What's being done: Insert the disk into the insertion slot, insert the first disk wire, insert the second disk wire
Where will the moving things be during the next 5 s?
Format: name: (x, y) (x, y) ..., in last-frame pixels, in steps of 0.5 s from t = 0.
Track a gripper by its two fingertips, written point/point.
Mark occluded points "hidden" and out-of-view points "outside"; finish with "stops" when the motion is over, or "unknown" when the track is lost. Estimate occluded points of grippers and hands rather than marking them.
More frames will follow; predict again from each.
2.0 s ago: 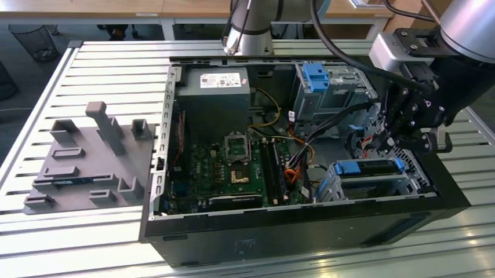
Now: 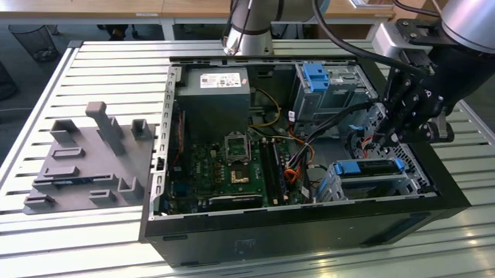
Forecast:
gripper: (382, 133)/(387, 144) (382, 132)/(386, 143) (381, 131)/(384, 142) (379, 130)/(382, 141) (378, 132)/(381, 143) (377, 133)/(380, 144) (379, 138)/(381, 145) (379, 140)/(380, 144) stops

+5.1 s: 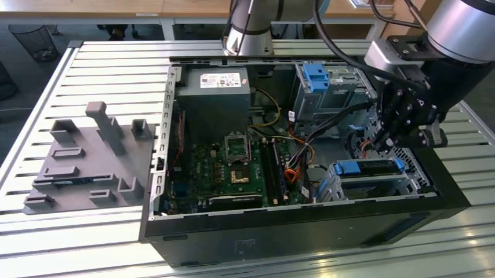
gripper: (380, 144)/(382, 148) (381, 147)/(383, 150) (381, 147)/(383, 151) (382, 150)/(384, 154) (383, 152)/(385, 156) (384, 153)/(386, 157) (383, 154)/(385, 158) stops

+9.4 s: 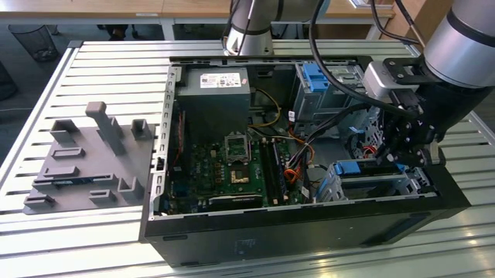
gripper: (382, 159)/(384, 162) (382, 160)/(383, 163) (374, 139)/(395, 184) (373, 139)/(395, 185) (373, 140)/(394, 185) (373, 140)/(394, 185) (376, 135)/(398, 181) (377, 134)/(400, 179) (378, 132)/(401, 178) (380, 130)/(402, 176) (381, 134)/(400, 171)

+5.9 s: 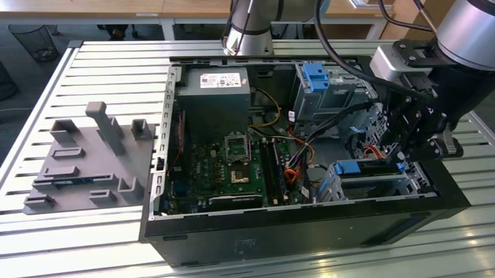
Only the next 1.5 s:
gripper: (385, 143)/(394, 162) (387, 149)/(391, 158) (387, 149)/(391, 157) (389, 153)/(389, 153)

